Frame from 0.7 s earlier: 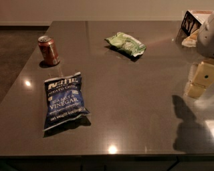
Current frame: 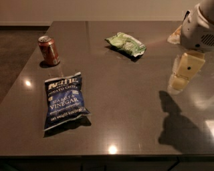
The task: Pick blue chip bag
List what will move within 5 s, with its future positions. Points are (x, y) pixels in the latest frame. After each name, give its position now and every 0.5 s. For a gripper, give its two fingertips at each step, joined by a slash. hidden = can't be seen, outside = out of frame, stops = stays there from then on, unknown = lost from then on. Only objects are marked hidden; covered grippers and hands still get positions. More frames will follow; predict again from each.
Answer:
blue chip bag: (65, 101) (65, 101) (65, 101) (65, 101) (65, 101) (65, 101) (65, 101) (65, 101) (64, 100) (64, 97) (67, 90)
robot gripper: (173, 92)/(172, 79) (146, 89)/(145, 76) (119, 87)/(118, 74) (105, 95)/(105, 82) (92, 103)/(93, 90) (82, 111)/(83, 97) (74, 117)/(76, 103) (69, 120)/(72, 106) (68, 119)/(70, 108) (69, 112)/(70, 106) (73, 102)/(73, 99)

